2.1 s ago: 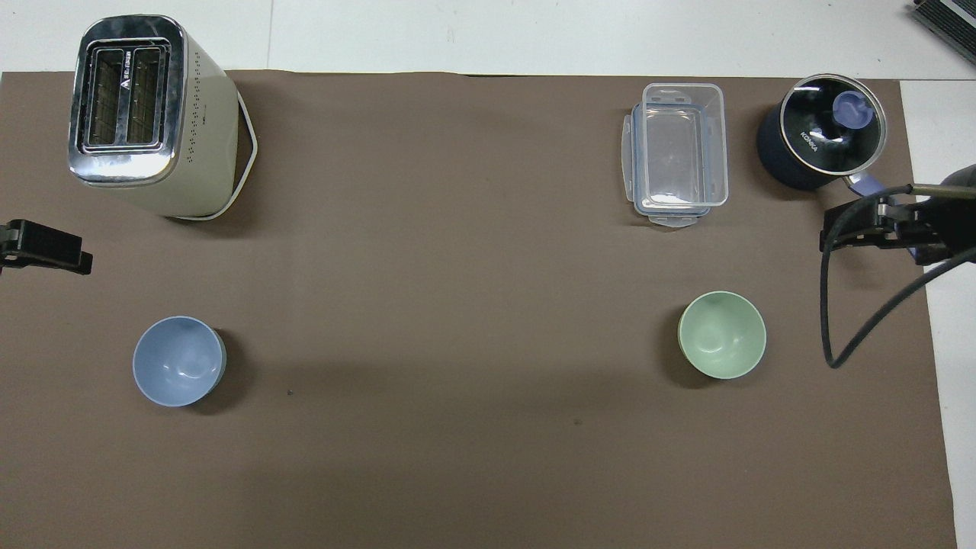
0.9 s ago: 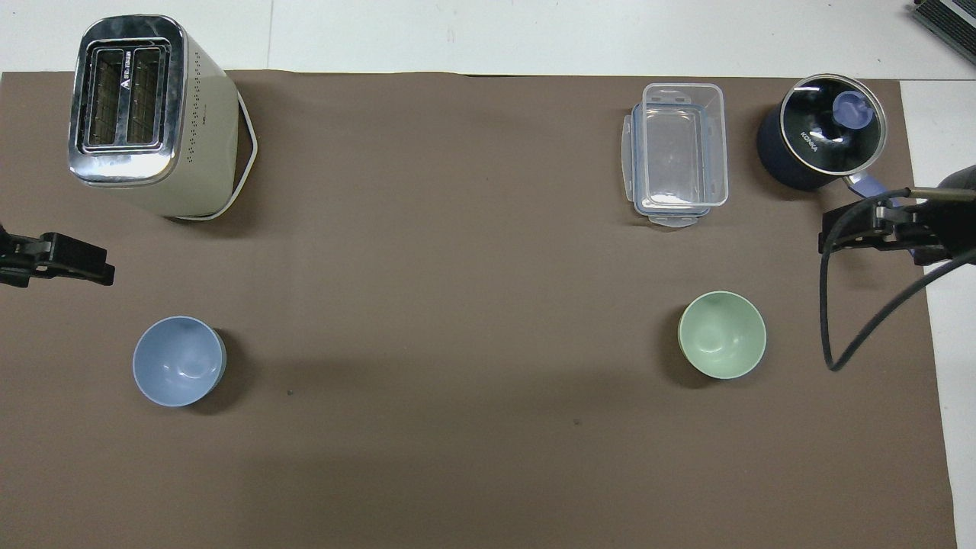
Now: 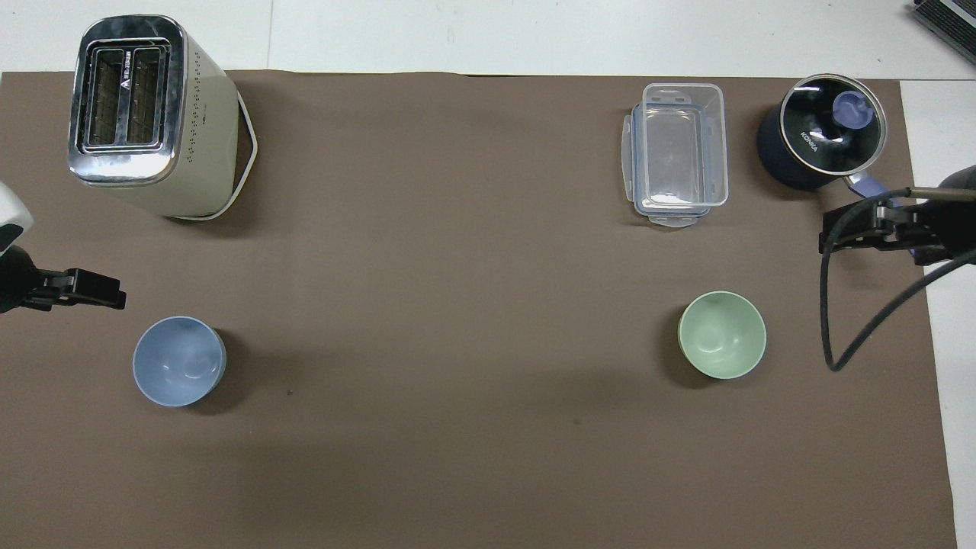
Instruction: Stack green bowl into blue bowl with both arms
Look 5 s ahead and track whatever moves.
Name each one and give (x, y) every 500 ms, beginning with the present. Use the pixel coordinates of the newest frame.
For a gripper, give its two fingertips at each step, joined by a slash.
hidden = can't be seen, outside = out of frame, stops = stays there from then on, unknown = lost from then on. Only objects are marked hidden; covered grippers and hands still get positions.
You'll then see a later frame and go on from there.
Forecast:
blue bowl: (178, 361) (178, 361) (179, 361) (180, 361) (177, 354) (159, 333) (224, 325) (289, 324) (393, 351) (458, 383) (458, 383)
robot's left gripper: (113, 298)/(44, 300) (131, 321)/(69, 321) (156, 350)/(100, 351) (161, 362)/(139, 362) (142, 351)/(138, 351) (118, 331)/(113, 331) (173, 321)/(169, 321) (286, 324)/(282, 324) (375, 350)/(370, 350) (425, 378)/(416, 378) (425, 341)/(374, 348)
robot's right gripper: (918, 252)/(826, 242) (918, 252)/(826, 242) (918, 252)/(826, 242) (918, 252)/(826, 242) (918, 252)/(827, 242) (919, 252)/(827, 242) (919, 252)/(827, 242) (919, 253)/(827, 242) (921, 254)/(829, 244) (928, 255)/(836, 244) (941, 262)/(849, 250)

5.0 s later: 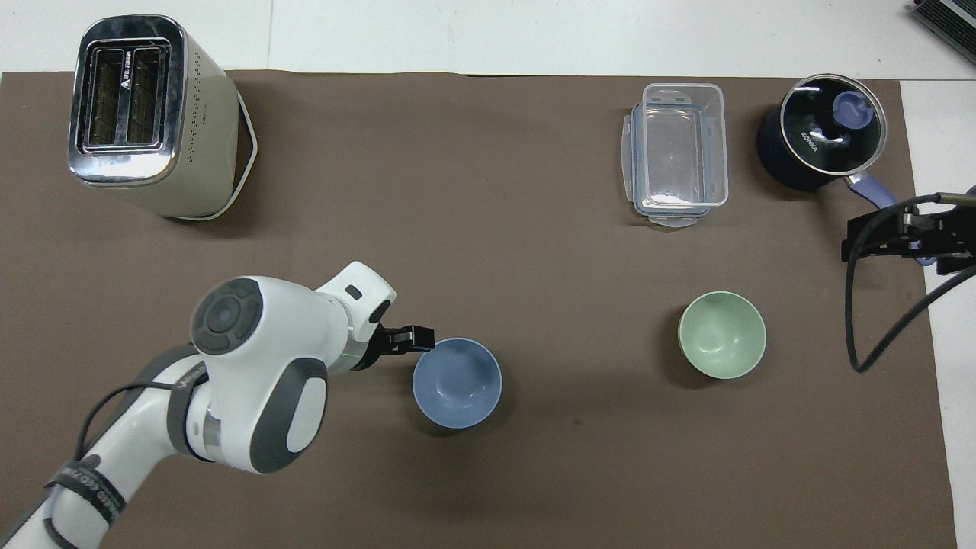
green bowl: (721, 334) (721, 334) (721, 334) (721, 334) (721, 334) (721, 334) (721, 334) (720, 334) (706, 338) (649, 351) (563, 365)
robot's left gripper: (425, 340)/(373, 347) (326, 271)/(265, 283) (198, 243)/(135, 253) (123, 241)/(50, 245) (93, 249)/(13, 253) stops
robot's right gripper: (941, 262)/(849, 250) (955, 265)/(866, 256) (922, 276)/(845, 271) (854, 312)/(791, 314) (810, 313)/(753, 316) (792, 323)/(738, 326) (780, 330)/(735, 333) (754, 332)/(743, 332) (753, 333)/(751, 333) (691, 343)/(689, 343) (601, 359)/(599, 359)

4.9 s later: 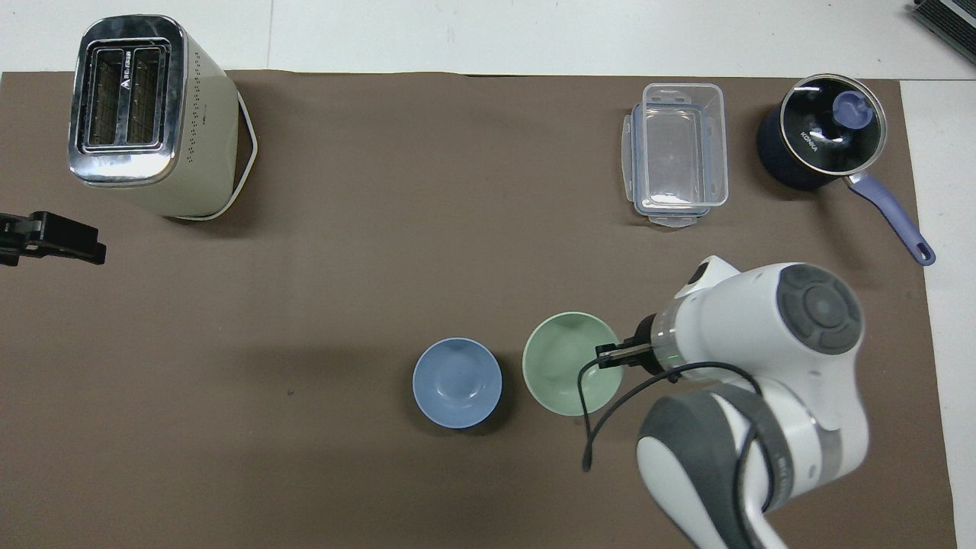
green bowl: (573, 363) (500, 379) (469, 380) (460, 384) stops
robot's right gripper: (618, 354)/(616, 355) (539, 374)/(537, 375) (511, 372)/(508, 372) (507, 379)/(504, 379) (501, 378)/(499, 379) (502, 380)/(500, 380) (507, 379)/(495, 380) (522, 365)/(492, 367) (639, 322)/(577, 313) (793, 277)/(721, 261) (919, 261)/(827, 241)

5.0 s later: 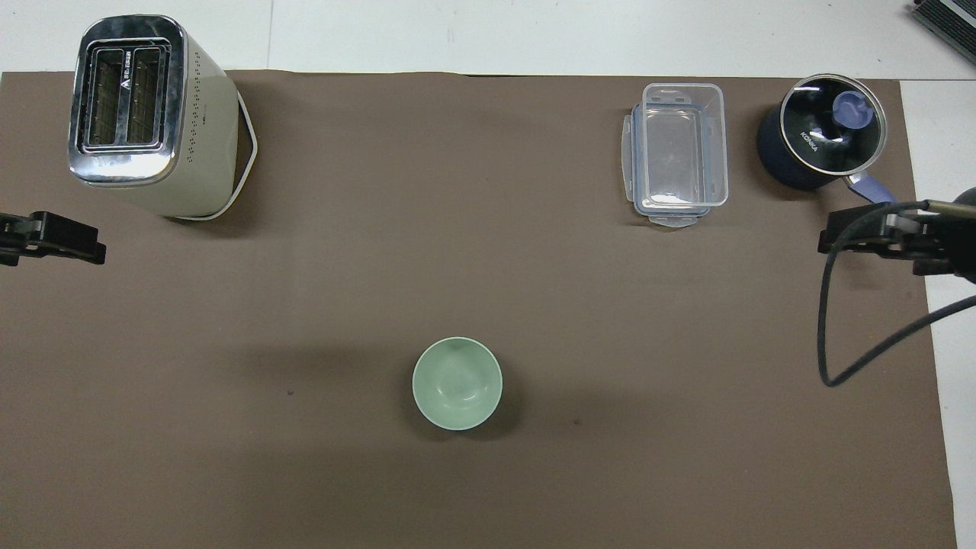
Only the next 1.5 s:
robot's right gripper: (919, 261)/(828, 241) (940, 244)/(844, 230) (934, 257)/(838, 245) (935, 258)/(840, 248)

